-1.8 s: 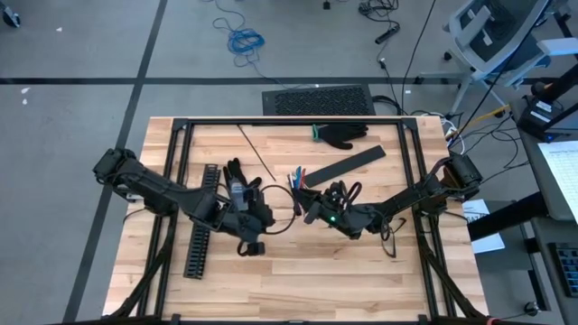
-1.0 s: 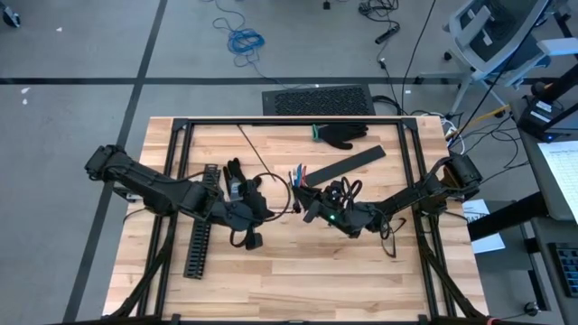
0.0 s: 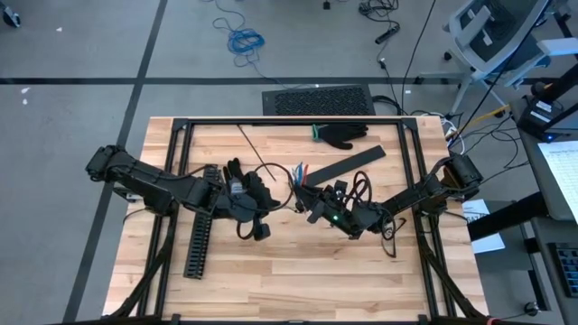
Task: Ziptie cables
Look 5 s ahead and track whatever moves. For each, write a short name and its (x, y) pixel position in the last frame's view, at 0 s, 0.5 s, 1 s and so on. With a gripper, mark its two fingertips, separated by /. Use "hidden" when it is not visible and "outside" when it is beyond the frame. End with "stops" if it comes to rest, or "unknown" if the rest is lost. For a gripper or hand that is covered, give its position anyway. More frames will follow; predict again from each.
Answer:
multicolored cable bundle: (300, 185) (300, 182) (302, 178) (306, 173) (303, 165) (299, 167) (298, 169) (297, 170) (296, 172) (293, 176) (291, 177)
black zip tie with loop: (289, 208) (290, 205) (289, 202) (286, 199) stops
robot's right gripper: (296, 184)/(296, 184) (296, 185)/(296, 184) (303, 174)/(304, 174) (303, 170)/(303, 170) (298, 163)/(299, 163) (294, 166)/(294, 166) (294, 166)/(294, 166) (293, 171)/(293, 170) (293, 171)/(293, 170) (291, 175)/(293, 172) (292, 175)/(292, 175)

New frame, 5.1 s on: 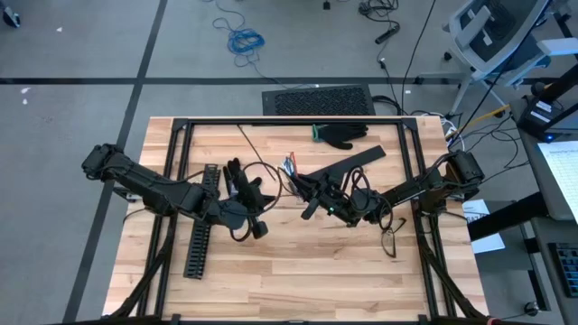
multicolored cable bundle: (291, 177) (291, 177) (292, 178) (286, 189) (282, 205) (283, 220) (284, 227) (285, 227) (284, 223) stops
black zip tie with loop: (286, 196) (287, 194) (289, 192) (286, 202) (289, 219) (301, 240) (317, 259) (328, 276) (326, 267) (325, 260) (328, 256)
robot's left gripper: (275, 197)/(275, 197) (272, 189)/(272, 189) (273, 186)/(274, 189) (272, 182)/(275, 187) (278, 201)/(280, 206) (273, 220)/(274, 225) (255, 216)/(255, 221) (249, 216)/(249, 221) (263, 226)/(263, 231) (266, 230)/(266, 235) (266, 230)/(266, 235)
robot's right gripper: (292, 175)/(292, 175) (294, 173)/(294, 173) (294, 174)/(294, 174) (289, 185)/(289, 185) (288, 210)/(288, 210) (295, 231)/(295, 231) (306, 243)/(306, 243) (307, 237)/(307, 237) (304, 224)/(304, 224) (304, 223)/(307, 223) (301, 220)/(310, 219)

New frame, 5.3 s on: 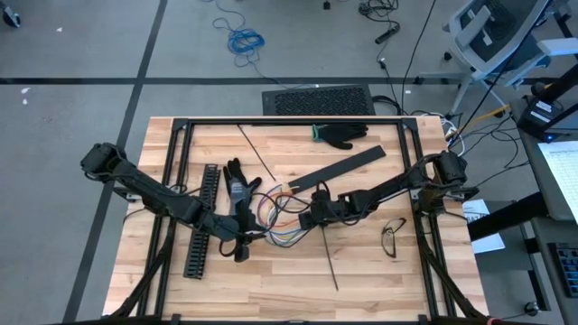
black zip tie with loop: (329, 255) (337, 251) (344, 248) (352, 245) (351, 235) (353, 229) stops
robot's left gripper: (265, 231)/(266, 236) (265, 232)/(265, 237) (265, 235)/(265, 240) (265, 235)/(265, 240) (265, 234)/(265, 236) (264, 237)/(264, 238) (266, 241)/(266, 241) (282, 236)/(282, 236) (278, 238)/(278, 238) (278, 239)/(278, 239) (276, 246)/(276, 246)
robot's right gripper: (302, 220)/(310, 218) (304, 213)/(313, 211) (303, 209)/(311, 208) (305, 224)/(314, 223) (306, 214)/(314, 212) (305, 203)/(314, 202) (298, 213)/(306, 212) (293, 203)/(301, 201) (335, 195)/(345, 192) (324, 214)/(331, 211) (324, 209)/(329, 207)

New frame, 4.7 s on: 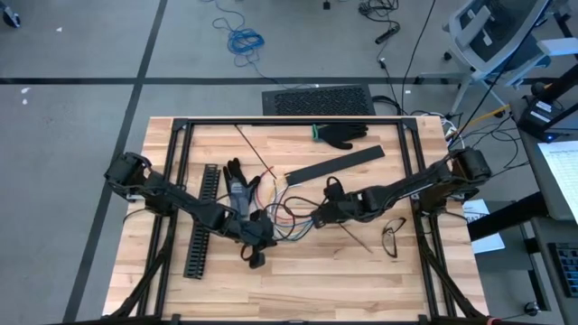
black zip tie with loop: (350, 232) (352, 229) (334, 245) (321, 256) (322, 256) (322, 256) (322, 256) (322, 256) (335, 255) stops
robot's right gripper: (317, 211)/(322, 209) (333, 203)/(335, 203) (323, 213)/(323, 213) (313, 223)/(313, 223) (319, 227)/(319, 219) (327, 218)/(323, 207) (324, 222)/(320, 212) (320, 225)/(317, 216) (329, 221)/(328, 219) (321, 213)/(321, 213) (334, 226)/(332, 220)

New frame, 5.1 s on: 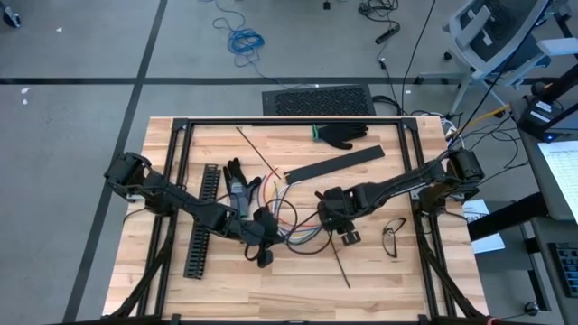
black zip tie with loop: (337, 255) (337, 255) (338, 255) (338, 252) (337, 242) (333, 238) (327, 237) (320, 233) (343, 236) (356, 237) (358, 238)
robot's left gripper: (284, 240)/(284, 240) (284, 237)/(284, 237) (284, 235)/(284, 235) (285, 232)/(285, 233) (309, 199)/(309, 199) (319, 194)/(319, 194) (313, 201)/(313, 201) (310, 205)/(310, 205) (307, 209)/(307, 210) (304, 213)/(304, 214) (291, 225)/(291, 226)
robot's right gripper: (335, 227)/(332, 218) (332, 223)/(328, 215) (334, 223)/(333, 221) (342, 218)/(342, 217) (341, 213)/(341, 212) (329, 211)/(329, 210) (321, 211)/(321, 210) (317, 205)/(317, 205) (318, 195)/(318, 195) (341, 199)/(341, 199) (336, 212)/(335, 209)

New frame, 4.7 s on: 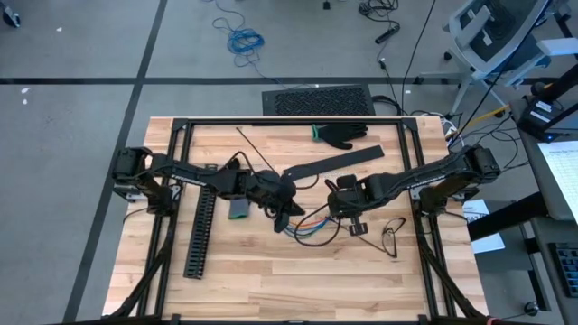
multicolored cable bundle: (293, 209) (293, 210) (293, 211) (293, 211) (293, 211) (291, 209) (295, 209) (304, 209) (316, 206) (316, 209) (316, 212)
black zip tie with loop: (359, 237) (357, 238) (356, 238) (355, 239) (352, 241) (344, 246) (334, 233) (346, 229) (348, 204) (346, 201) (344, 199)
robot's left gripper: (304, 213)/(304, 214) (290, 228)/(290, 228) (281, 234)/(281, 235) (279, 239)/(279, 239) (276, 243)/(277, 243) (276, 232)/(277, 232) (277, 191)/(277, 192) (279, 171)/(280, 171) (282, 156)/(282, 157) (282, 153)/(282, 153) (282, 149)/(282, 150)
robot's right gripper: (343, 209)/(343, 209) (335, 213)/(332, 205) (335, 220)/(331, 213) (333, 217)/(329, 211) (332, 220)/(331, 218) (331, 214)/(331, 213) (330, 205)/(330, 204) (349, 195)/(349, 195) (341, 194)/(341, 194) (353, 192)/(353, 192) (350, 191)/(350, 191)

